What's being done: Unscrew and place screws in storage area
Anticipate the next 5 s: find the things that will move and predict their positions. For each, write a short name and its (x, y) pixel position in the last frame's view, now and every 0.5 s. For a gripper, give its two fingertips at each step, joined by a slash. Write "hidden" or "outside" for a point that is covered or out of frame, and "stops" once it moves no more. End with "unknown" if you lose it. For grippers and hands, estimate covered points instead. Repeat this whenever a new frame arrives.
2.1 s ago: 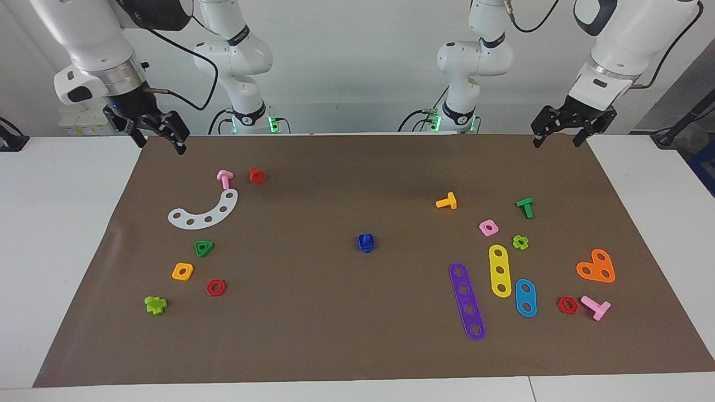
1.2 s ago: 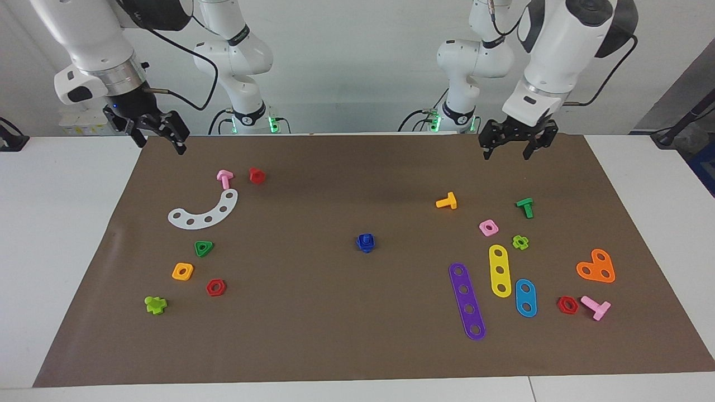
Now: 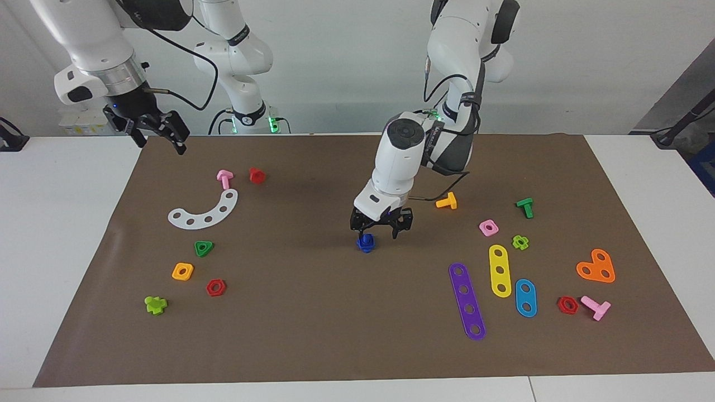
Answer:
blue square nut: (365, 240) (365, 240) (365, 240) (365, 240) (365, 240) (365, 240) (365, 240) (365, 240) (366, 236) (367, 230) (429, 247)
robot's left gripper: (362, 236)/(393, 236) (352, 235)/(381, 235) (354, 238)/(380, 239) (356, 240)/(380, 240) (355, 239)/(378, 241) (356, 241)/(377, 242) (358, 242)/(374, 242) (358, 241)/(374, 242) (358, 238)/(374, 238) (358, 231)/(375, 231) (420, 246)/(437, 246)

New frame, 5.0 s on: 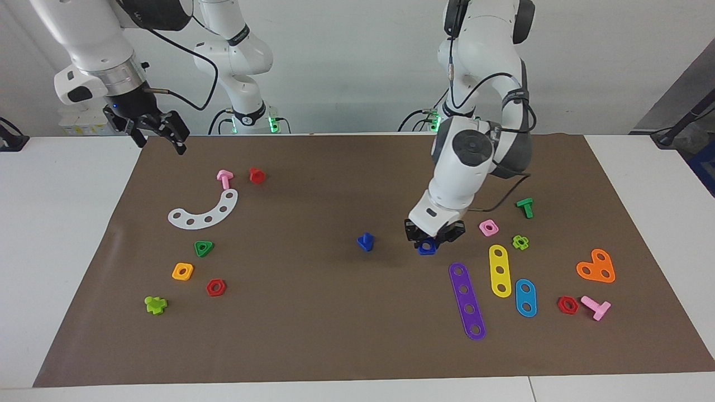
blue square nut: (427, 247) (468, 250) stops
blue triangle-head screw: (365, 242) (365, 242) (365, 242) (365, 242) (365, 242) (365, 242) (365, 242) (361, 242) (318, 242) (240, 242) (230, 245)
robot's left gripper: (416, 245)/(433, 246) (460, 248)/(477, 251) (458, 241)/(489, 248) (515, 201)/(549, 205) (546, 150)/(583, 148) (534, 143)/(570, 140) (532, 145)/(567, 142) (536, 146)/(570, 143) (553, 142)/(588, 138) (556, 148)/(591, 144) (550, 153)/(586, 150)
robot's right gripper: (143, 144)/(181, 151) (144, 144)/(181, 150) (181, 162)/(219, 164) (304, 217)/(338, 221) (349, 239)/(380, 241) (355, 242)/(375, 243) (358, 242)/(372, 242) (361, 243)/(367, 243) (311, 242)/(319, 242) (223, 240)/(230, 240) (224, 241)/(230, 242)

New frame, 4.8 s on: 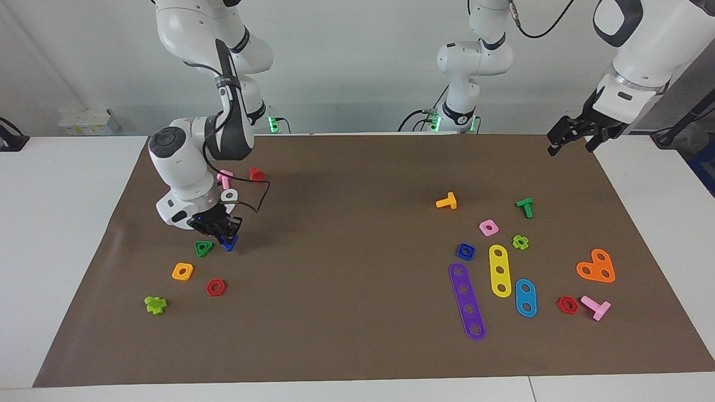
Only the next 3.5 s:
robot's left gripper: (555, 151)/(591, 147) (543, 153)/(580, 150) (543, 149)/(580, 147) (547, 148)/(584, 145) (544, 147)/(581, 144) (539, 145)/(576, 144) (537, 144)/(575, 145) (546, 144)/(583, 144)
robot's right gripper: (223, 242)/(229, 242) (224, 246)/(230, 247) (221, 250)/(235, 251) (192, 235)/(225, 236) (167, 179)/(201, 181) (138, 135)/(175, 139) (138, 135)/(179, 137) (146, 136)/(186, 138)

